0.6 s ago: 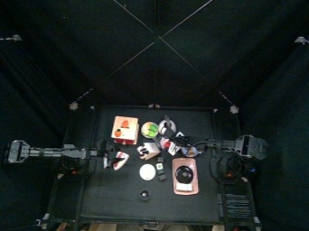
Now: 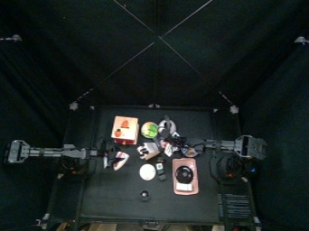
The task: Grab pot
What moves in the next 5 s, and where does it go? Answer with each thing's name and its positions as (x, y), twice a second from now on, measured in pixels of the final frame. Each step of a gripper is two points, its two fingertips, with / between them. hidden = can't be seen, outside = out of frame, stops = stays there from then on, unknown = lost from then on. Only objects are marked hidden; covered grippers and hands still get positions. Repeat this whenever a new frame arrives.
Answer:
robot's left gripper: (124, 150)/(125, 160) (130, 139)/(132, 149) (143, 123)/(148, 131) (150, 119)/(155, 127) (148, 119)/(153, 126) (147, 120)/(153, 128) (146, 120)/(152, 127) stops
robot's right gripper: (156, 149)/(161, 140) (158, 143)/(162, 134) (166, 145)/(170, 135) (169, 146)/(173, 136) stops

